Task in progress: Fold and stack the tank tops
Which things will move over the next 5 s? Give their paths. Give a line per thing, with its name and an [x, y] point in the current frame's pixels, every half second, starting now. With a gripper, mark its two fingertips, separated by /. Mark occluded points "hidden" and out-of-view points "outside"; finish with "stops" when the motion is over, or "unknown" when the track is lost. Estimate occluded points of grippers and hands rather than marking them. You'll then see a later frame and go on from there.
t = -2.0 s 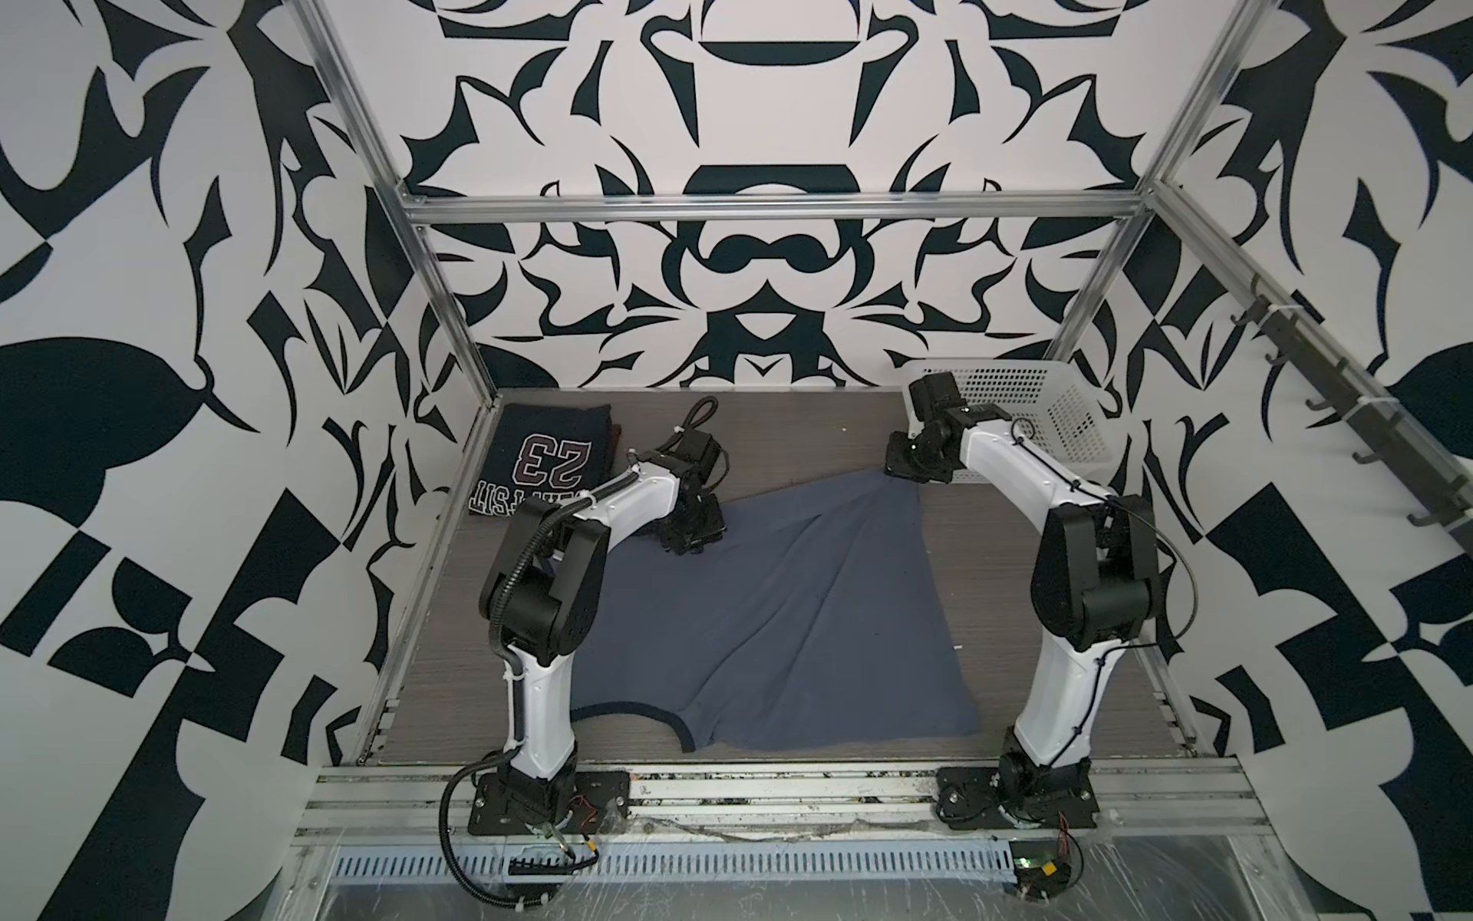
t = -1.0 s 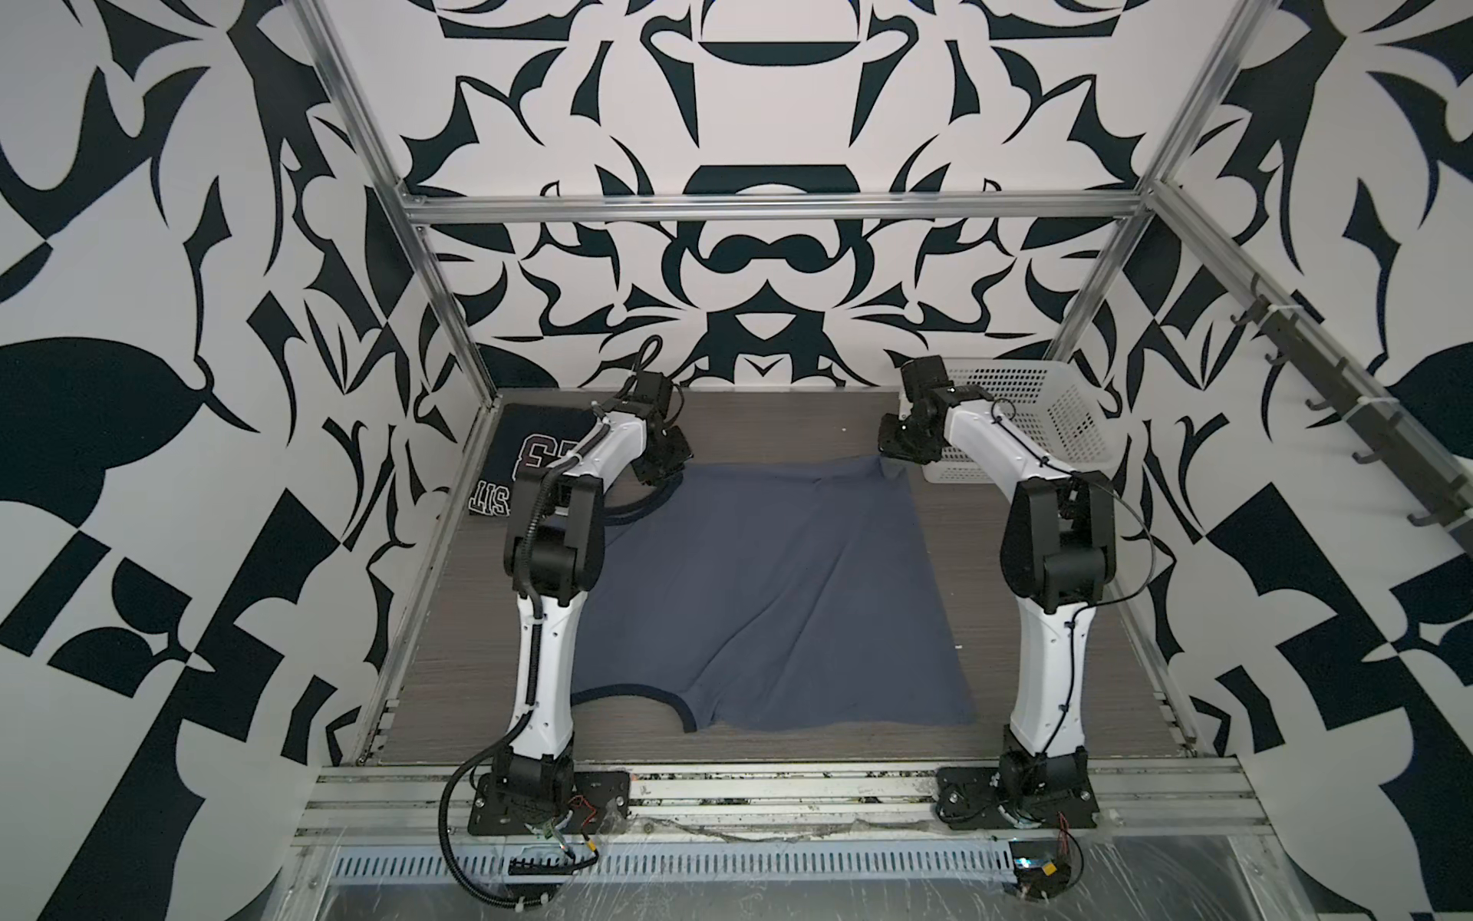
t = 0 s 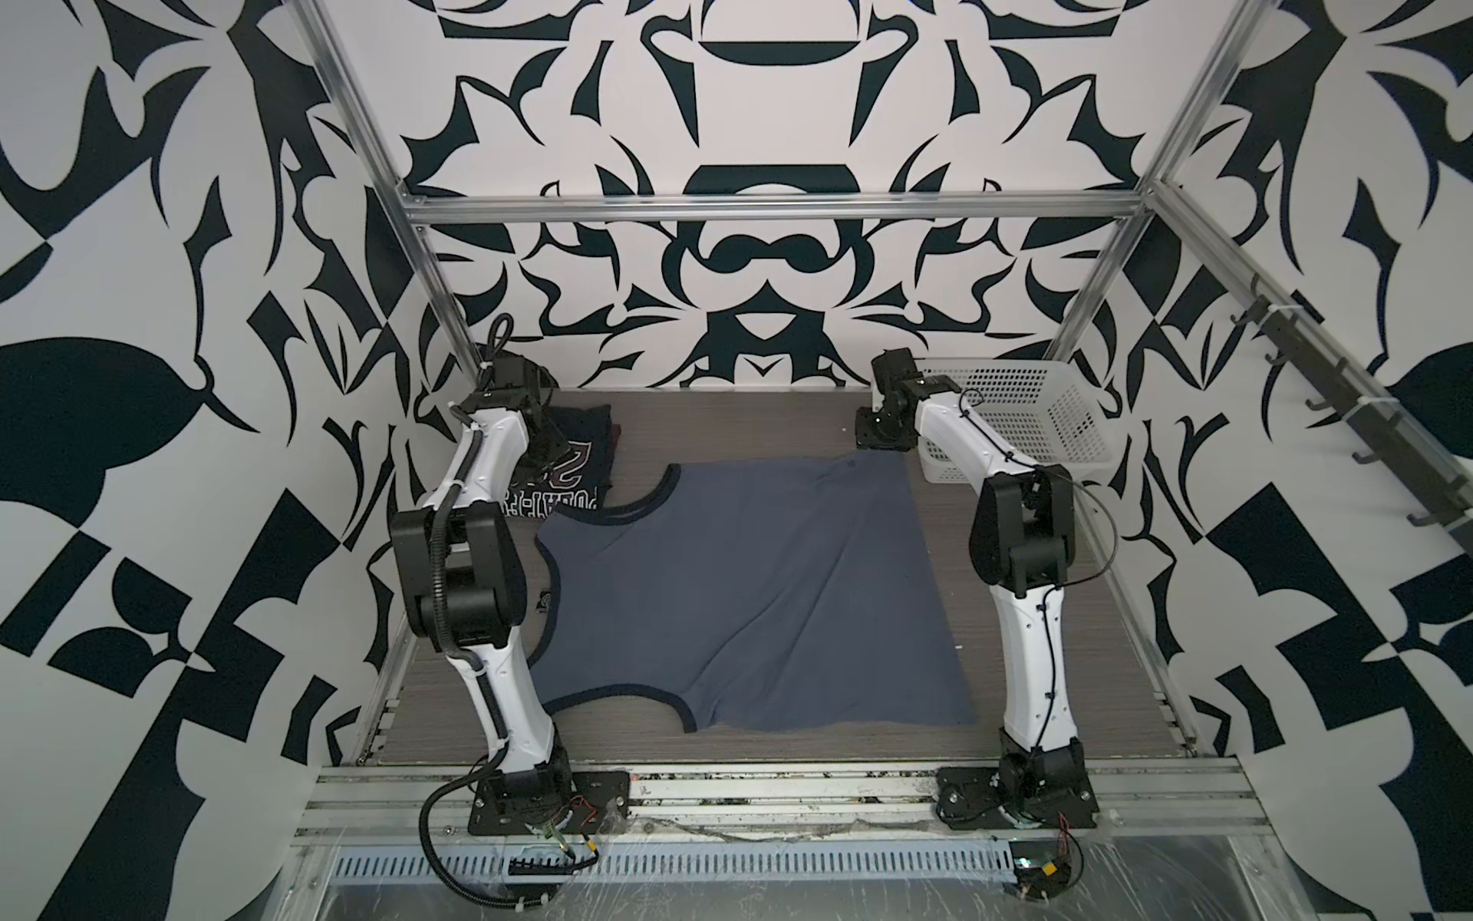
left gripper: [534, 479]/[559, 467] [622, 473]/[648, 460] [672, 470]/[695, 457] [678, 468]/[692, 461] [674, 476]/[682, 471] [657, 480]/[664, 475] [650, 479]/[657, 474] [655, 486]/[662, 482] [661, 499]/[668, 496] [656, 512]/[666, 508] [634, 525]/[650, 518]
right gripper: [858, 440]/[875, 451] [861, 444]/[878, 454] [863, 447]/[879, 456] [863, 448]/[875, 456] [862, 450]/[870, 456] [854, 447]/[861, 452] [849, 444]/[856, 449] [863, 454]/[869, 458] [884, 469]/[890, 474] [897, 486]/[902, 491] [896, 502]/[902, 510]

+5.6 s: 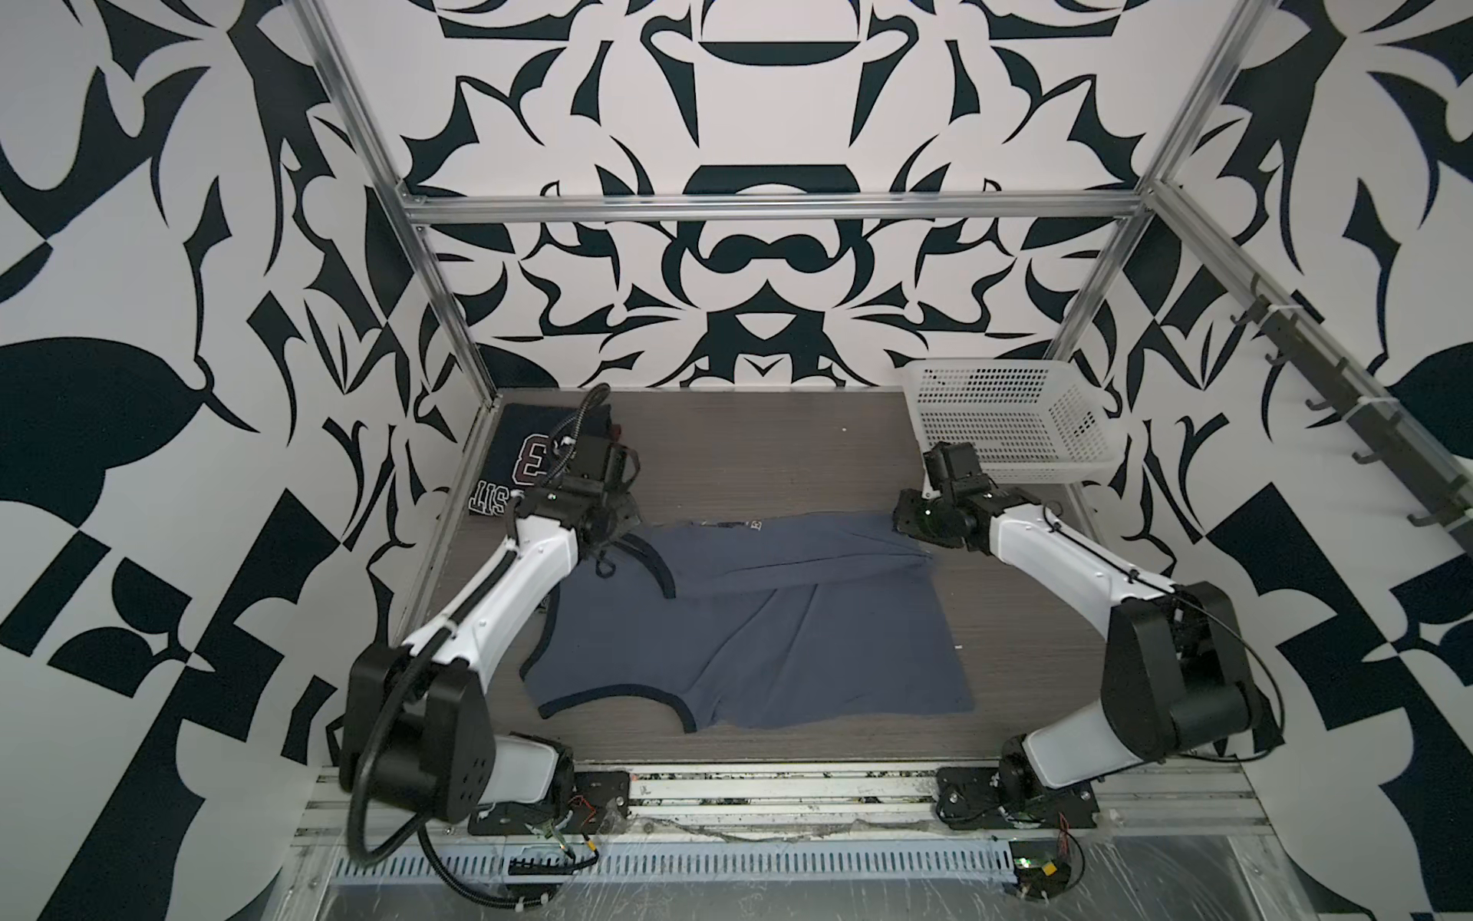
left gripper: [608, 541]/[631, 530] [590, 532]/[613, 522] [573, 523]/[596, 513] [558, 535]/[577, 527] [548, 553]/[566, 546] [542, 567]/[561, 560] [544, 574]/[569, 563] [652, 657]/[672, 639] [729, 721]/[746, 699] [723, 725]/[738, 708] [726, 717]/[732, 711]
right gripper: [895, 523]/[902, 532] [884, 527]/[893, 539] [872, 532]/[884, 546] [874, 532]/[886, 546] [864, 523]/[877, 535] [858, 520]/[872, 531] [878, 526]/[895, 541] [908, 598]/[930, 619] [930, 657]/[955, 681] [931, 673]/[953, 694] [933, 685]/[945, 695]

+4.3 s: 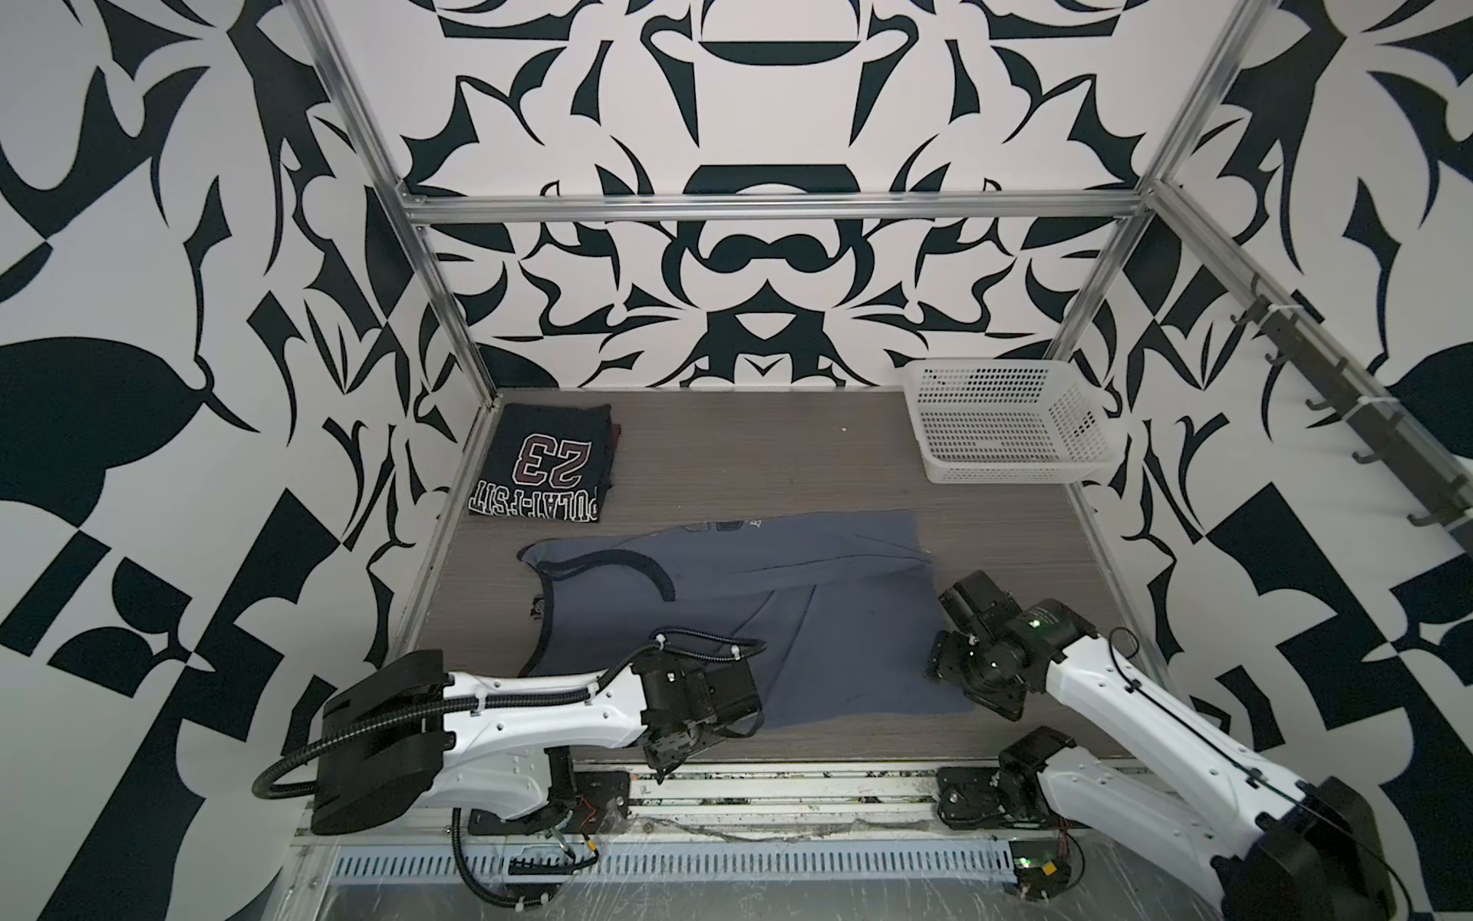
left gripper: [723, 728]/[741, 707] [723, 721]/[734, 709] [729, 714]/[733, 709] [732, 709]/[736, 705] [730, 721]/[734, 716] [750, 725]/[757, 716] [762, 741]/[770, 729] [761, 742]/[766, 736] [742, 714]/[746, 710] [708, 669]/[713, 665] [683, 641]/[691, 632]
right gripper: [932, 668]/[955, 691] [930, 682]/[951, 700] [938, 680]/[947, 687] [946, 668]/[953, 675] [964, 638]/[971, 645] [969, 649]/[976, 656] [968, 651]/[974, 658] [967, 652]/[974, 659] [958, 625]/[965, 632] [945, 581]/[950, 588] [935, 550]/[943, 559]

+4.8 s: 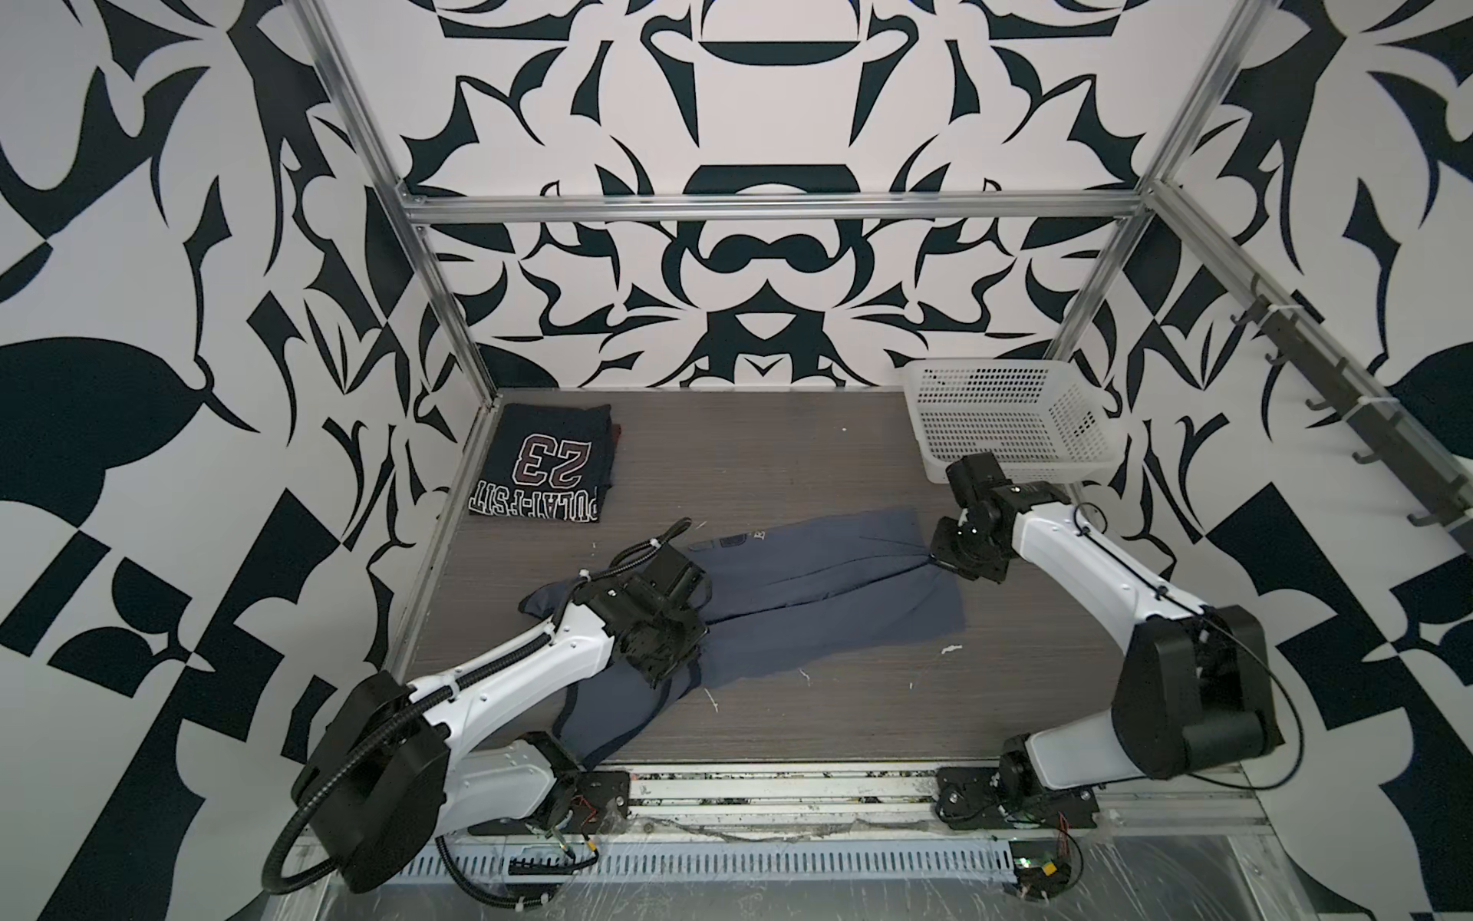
blue-grey tank top: [730, 615] [730, 613] [730, 612] [730, 611] [771, 600] [799, 594] stops
left gripper: [688, 642]/[693, 638] [675, 639]/[689, 623] [701, 641]/[718, 622] [704, 627]/[714, 616] [736, 608]/[742, 601] [695, 651]/[710, 634] [653, 687]/[667, 672] [640, 669]/[647, 662] [611, 645]/[618, 638] [581, 641]/[599, 615] [596, 645]/[620, 609]
right gripper: [937, 555]/[941, 562] [933, 542]/[946, 555] [908, 554]/[926, 570] [895, 561]/[908, 573] [943, 571]/[952, 581] [970, 574]/[980, 583] [964, 571]/[973, 580] [964, 573]/[973, 582] [963, 579]/[972, 589] [962, 584]/[972, 594] [946, 573]/[961, 586]

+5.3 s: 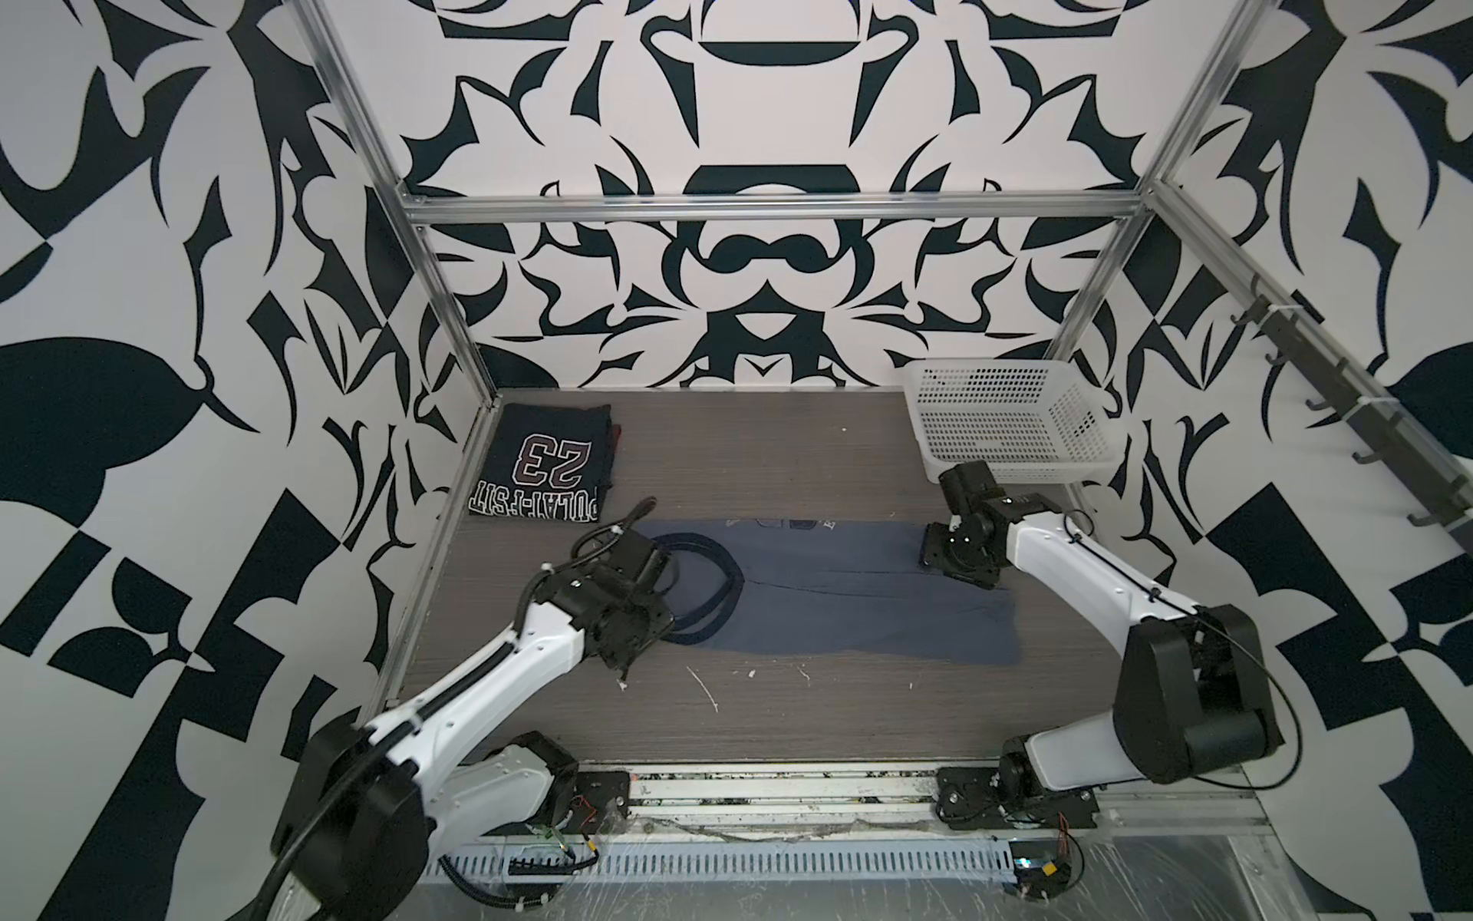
left gripper: [647, 642]/[670, 615] [619, 641]/[635, 621] [588, 644]/[598, 632] [602, 629]/[619, 610] [628, 613]/[649, 593] [658, 596]/[666, 591] [711, 510]/[718, 506] [717, 456]/[727, 450] [724, 463]/[739, 455] [742, 480]/[758, 472] [746, 464]/[755, 459]
right gripper: [923, 560]/[941, 573] [926, 569]/[940, 580] [929, 577]/[940, 586] [915, 564]/[932, 574] [898, 555]/[917, 565] [892, 580]/[904, 586] [878, 625]/[888, 631] [839, 648]/[849, 656] [844, 656]/[856, 667] [861, 668]/[874, 680] [838, 690]/[847, 698]

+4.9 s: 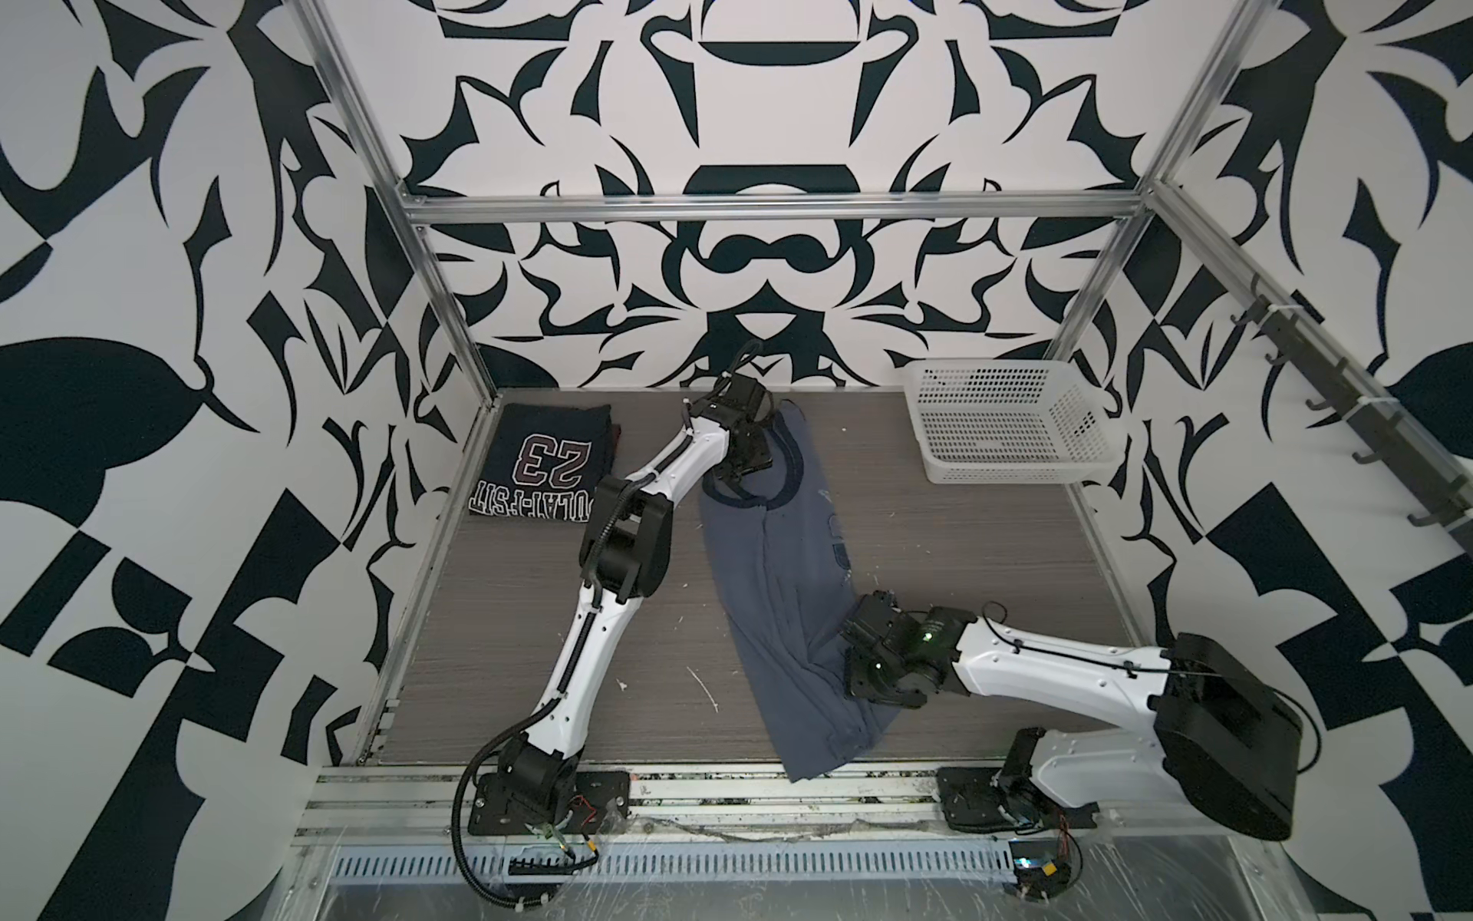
blue-grey tank top: [792, 589] [778, 578] [780, 580] [780, 580] [780, 580] [780, 580] [774, 547] [768, 511] [766, 501] stops
left gripper: [750, 470]/[759, 465] [734, 447]/[743, 442] [713, 451]/[739, 436] [720, 574]/[743, 556] [729, 706]/[747, 686] [739, 740]/[746, 729] [733, 649]/[737, 643] [721, 547]/[726, 543] [706, 508]/[716, 499] [694, 538]/[715, 519] [704, 599]/[725, 579]
right gripper: [849, 686]/[858, 693] [808, 702]/[817, 711] [849, 663]/[867, 683] [854, 678]/[873, 697] [856, 697]/[876, 714] [865, 711]/[875, 720] [856, 630]/[861, 636] [838, 533]/[842, 539] [823, 487]/[832, 492] [828, 506]/[848, 511] [838, 563]/[862, 570]

